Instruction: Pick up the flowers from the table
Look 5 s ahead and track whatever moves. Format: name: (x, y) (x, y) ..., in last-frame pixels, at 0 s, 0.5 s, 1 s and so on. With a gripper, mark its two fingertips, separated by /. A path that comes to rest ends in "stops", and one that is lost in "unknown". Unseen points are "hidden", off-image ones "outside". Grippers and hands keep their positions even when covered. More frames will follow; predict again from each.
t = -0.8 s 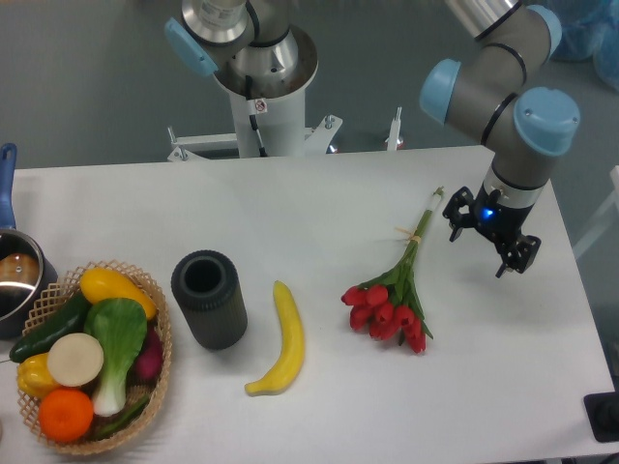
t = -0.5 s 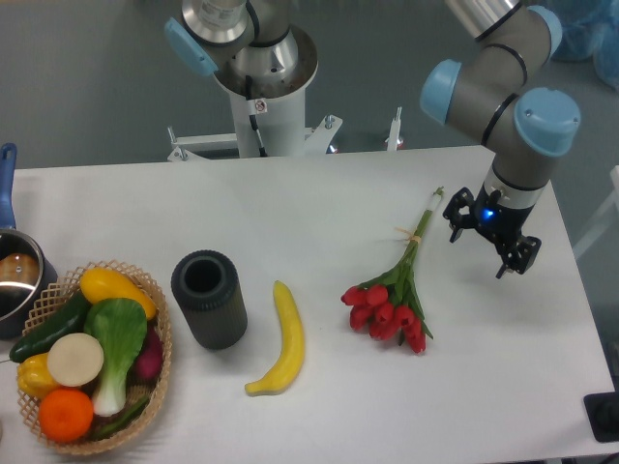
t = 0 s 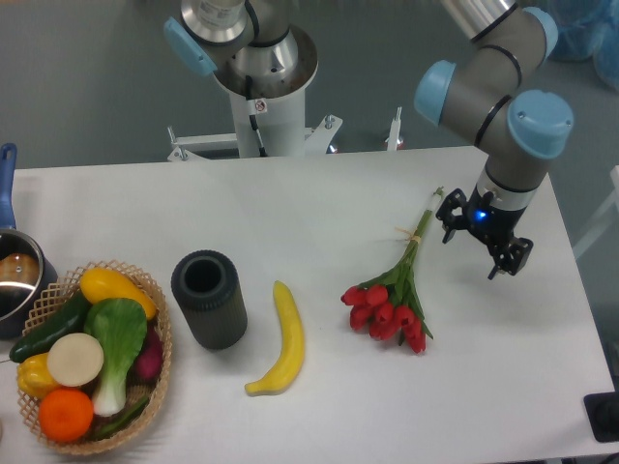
red tulip bouquet: (396, 289) (396, 289) (396, 289) (396, 289) (396, 289) (396, 289) (395, 290) (394, 292) (394, 291) (394, 288) (383, 266)
gripper: (493, 274)/(451, 241) (460, 276)/(417, 246) (443, 279)/(400, 251) (430, 282)/(387, 255) (421, 286)/(380, 259) (419, 288)/(378, 262) (414, 288)/(383, 269) (407, 288)/(385, 275) (408, 286)/(389, 274) (407, 284)/(386, 272) (398, 272)/(372, 259)

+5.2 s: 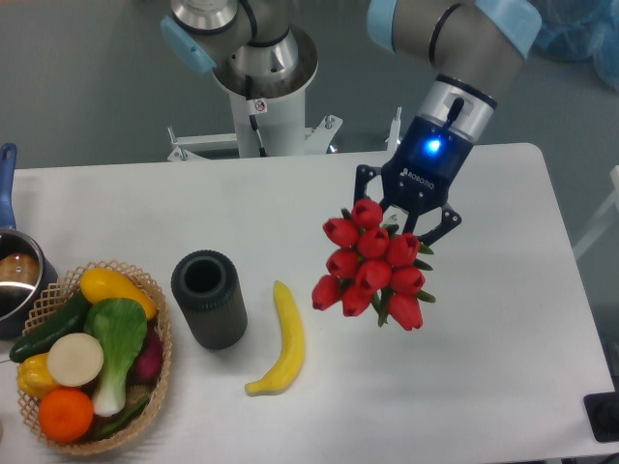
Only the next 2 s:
red tulip bouquet: (378, 255) (362, 231) (360, 220) stops
gripper: (389, 268)/(362, 253) (359, 256)/(330, 236) (354, 252)/(326, 231) (352, 251)/(323, 230) (359, 251)/(330, 229)

